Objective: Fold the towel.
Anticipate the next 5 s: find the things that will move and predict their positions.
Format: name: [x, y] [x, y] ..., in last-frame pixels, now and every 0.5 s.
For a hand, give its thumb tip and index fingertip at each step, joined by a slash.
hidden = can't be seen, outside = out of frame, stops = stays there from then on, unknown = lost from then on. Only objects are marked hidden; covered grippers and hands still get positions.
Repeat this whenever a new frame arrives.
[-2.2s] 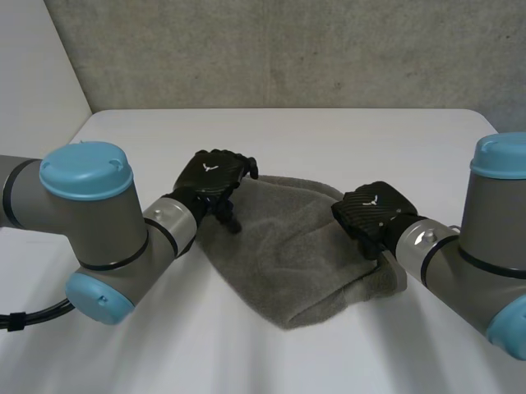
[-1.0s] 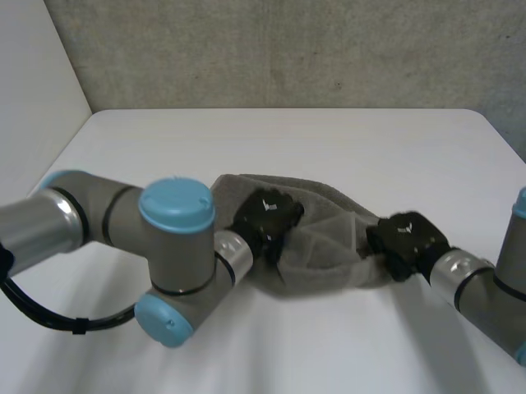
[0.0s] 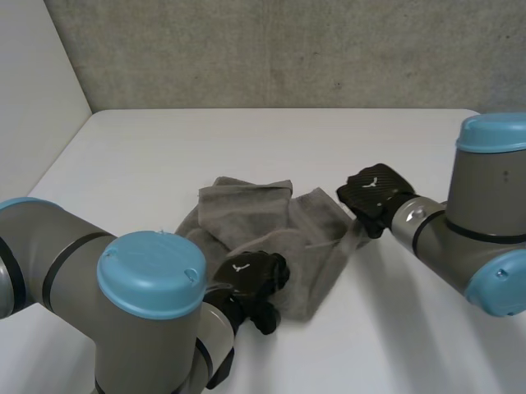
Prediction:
gray towel: [267, 246] [275, 248] [282, 250] [289, 251] [289, 251] [290, 251] [291, 251] [292, 251] [292, 250] [292, 233] [292, 215]
left black-gloved robot hand: [269, 330]/[281, 286] [245, 299]/[263, 251] [222, 267]/[245, 215] [199, 236]/[227, 180] [206, 246]/[231, 204] [215, 240]/[234, 212] [217, 237]/[233, 212] [214, 238]/[232, 212] [210, 231]/[228, 207] [207, 203]/[221, 176] [203, 175]/[214, 146]
right black-gloved robot hand: [374, 235]/[347, 205] [379, 244]/[350, 207] [383, 254]/[352, 210] [388, 263]/[355, 212] [385, 259]/[356, 215] [390, 251]/[365, 214] [398, 242]/[378, 214] [395, 242]/[379, 223] [379, 252]/[357, 220] [386, 215]/[366, 185] [394, 178]/[376, 151]

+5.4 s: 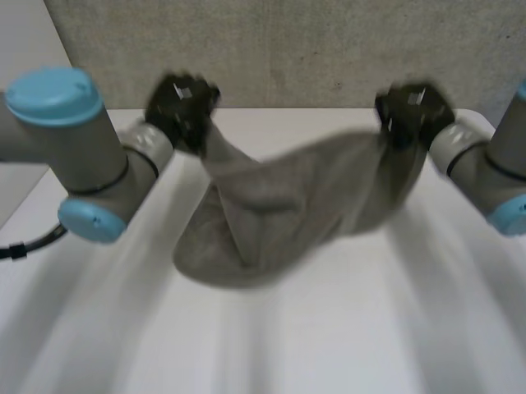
gray towel: [292, 201] [278, 166] [271, 220] [271, 220] [270, 220] [267, 220] [266, 224] [269, 220] [281, 202] [300, 207] [271, 66]
left black-gloved robot hand: [200, 153]/[208, 121] [153, 194]/[163, 168] [148, 262]/[164, 229] [144, 258]/[161, 224] [141, 257]/[160, 223] [136, 266]/[160, 233] [135, 298]/[161, 265] [139, 288]/[161, 253] [126, 230]/[143, 200] [118, 163]/[136, 131] outside
right black-gloved robot hand: [399, 148]/[384, 123] [393, 180]/[372, 154] [402, 264]/[378, 240] [408, 267]/[383, 236] [417, 258]/[391, 229] [429, 247]/[406, 215] [433, 245]/[411, 216] [438, 238]/[416, 209] [465, 189]/[444, 163] [482, 156]/[452, 127] outside

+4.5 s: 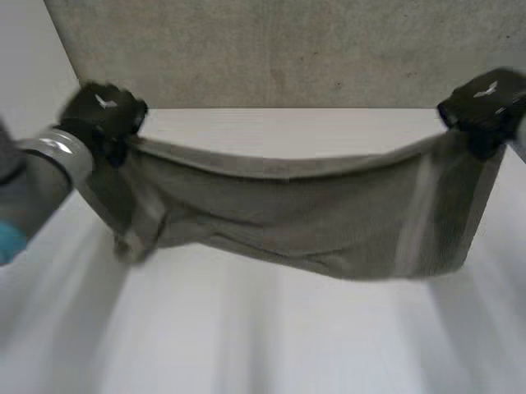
gray towel: [300, 207] [271, 66] [279, 195] [290, 213] [298, 238] [294, 232] stops
left black-gloved robot hand: [118, 163]/[136, 131] outside [139, 213]/[153, 188] [119, 229]/[143, 194] [144, 228]/[170, 196] [167, 202]/[192, 162] [164, 193]/[194, 127] [151, 228]/[186, 166] [141, 194]/[164, 132] [167, 245]/[201, 180] [151, 223]/[175, 159]
right black-gloved robot hand: [482, 156]/[452, 127] outside [428, 218]/[404, 188] [486, 208]/[460, 180] [470, 219]/[442, 193] [447, 202]/[427, 164] [446, 189]/[430, 123] [445, 209]/[423, 140] [445, 236]/[419, 165] [453, 248]/[425, 178] [447, 254]/[418, 185]

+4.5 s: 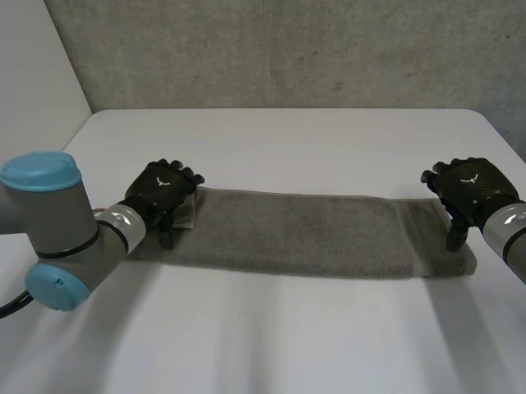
gray towel: [293, 233] [292, 233] [291, 232] [296, 230] [321, 231] [330, 233] [320, 234] [310, 234] [306, 234] stops
left black-gloved robot hand: [167, 245]/[201, 180] [151, 223]/[175, 159] [135, 201]/[150, 138] [156, 225]/[179, 154] [159, 215]/[181, 139] [182, 212]/[204, 135] [223, 224]/[248, 150] [264, 236]/[291, 165] [257, 244]/[282, 176] [239, 251]/[260, 186] [224, 257]/[242, 194]
right black-gloved robot hand: [453, 248]/[425, 178] [447, 254]/[418, 185] [441, 259]/[410, 192] [455, 260]/[430, 216] [450, 199]/[433, 169] [431, 189]/[413, 157] [415, 229]/[392, 193] [399, 270]/[372, 229] [395, 278]/[369, 239] [395, 277]/[372, 242] [395, 276]/[374, 245]

